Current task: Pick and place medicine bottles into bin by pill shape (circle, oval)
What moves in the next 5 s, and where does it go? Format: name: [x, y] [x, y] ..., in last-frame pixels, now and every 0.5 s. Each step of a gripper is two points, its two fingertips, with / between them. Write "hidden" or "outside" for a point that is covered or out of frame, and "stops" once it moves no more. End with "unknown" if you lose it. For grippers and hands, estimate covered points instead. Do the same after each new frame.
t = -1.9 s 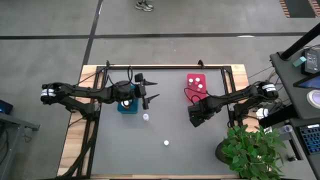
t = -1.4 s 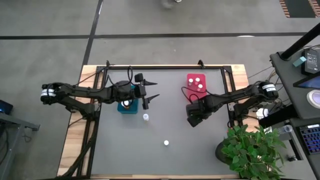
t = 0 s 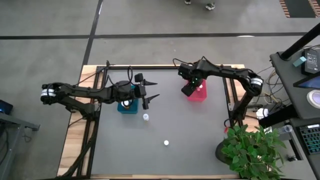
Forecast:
robot's left gripper: [157, 84]/[159, 94] [157, 84]/[159, 94] [157, 84]/[159, 94] [157, 84]/[159, 94] [157, 84]/[159, 94] [157, 84]/[159, 94] [157, 84]/[159, 94] [157, 84]/[159, 94] [157, 84]/[159, 94] [157, 85]/[160, 94] [157, 96]/[158, 104]
robot's right gripper: [192, 88]/[194, 86] [191, 88]/[193, 86] [190, 88]/[192, 86] [191, 89]/[192, 87] [189, 90]/[192, 86] [189, 87]/[193, 84] [184, 91]/[188, 87] [176, 105]/[178, 100] [173, 120]/[173, 115] [167, 123]/[166, 119] [166, 122]/[166, 118]

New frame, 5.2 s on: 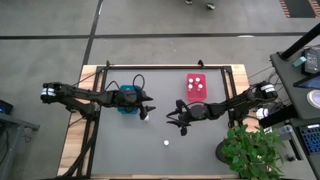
white medicine bottle: [146, 118] [146, 118] [146, 118] hidden hidden hidden hidden hidden [134, 105] [134, 104] hidden
robot's left gripper: [153, 100]/[156, 107] [148, 103]/[152, 109] [144, 111]/[150, 117] [146, 114]/[147, 123] [146, 112]/[146, 120] [146, 112]/[146, 120] [146, 114]/[146, 118] [148, 110]/[149, 115] [133, 102]/[134, 107] stops
robot's right gripper: [166, 121]/[166, 116] [171, 113]/[170, 108] [176, 112]/[175, 107] stops

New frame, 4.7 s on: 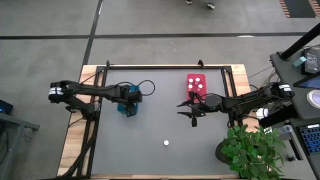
small white-capped bottle: [166, 143] [166, 143] [166, 143] [166, 143] [166, 143] [166, 143] [166, 143] [166, 143] [167, 143] [167, 142] [170, 125]
robot's left gripper: [132, 101]/[133, 105] [133, 101]/[133, 106] [132, 100]/[134, 106] [132, 98]/[133, 104] [146, 95]/[147, 101] [153, 100]/[153, 108] [153, 104]/[153, 111] stops
robot's right gripper: [177, 112]/[176, 107] [177, 112]/[176, 107] [177, 112]/[176, 107] [177, 112]/[177, 107] [178, 121]/[177, 116] [174, 133]/[173, 128] [168, 145]/[166, 139] [167, 148]/[164, 140] [166, 146]/[164, 142] [166, 145]/[165, 142] [168, 129]/[167, 126]

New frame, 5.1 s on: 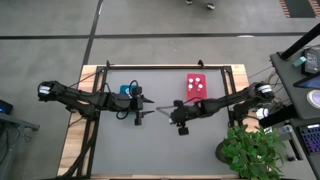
small white-capped bottle: [171, 121] [185, 100] [192, 92] [194, 92] stops
robot's left gripper: [154, 103]/[154, 110] [155, 100]/[155, 108] [155, 96]/[156, 104] [155, 95]/[156, 103] [155, 95]/[156, 102] [155, 94]/[156, 102] [154, 94]/[155, 102] [136, 92]/[137, 99] [124, 91]/[126, 97] [122, 93]/[123, 96] [126, 99]/[126, 100]
robot's right gripper: [170, 124]/[169, 120] [182, 96]/[183, 93] [194, 89]/[196, 87] [194, 90]/[196, 89] [193, 92]/[195, 90] [193, 92]/[196, 89] [193, 89]/[197, 86] [196, 90]/[198, 85] [200, 93]/[202, 89] [204, 99]/[205, 95] [202, 104]/[202, 100]

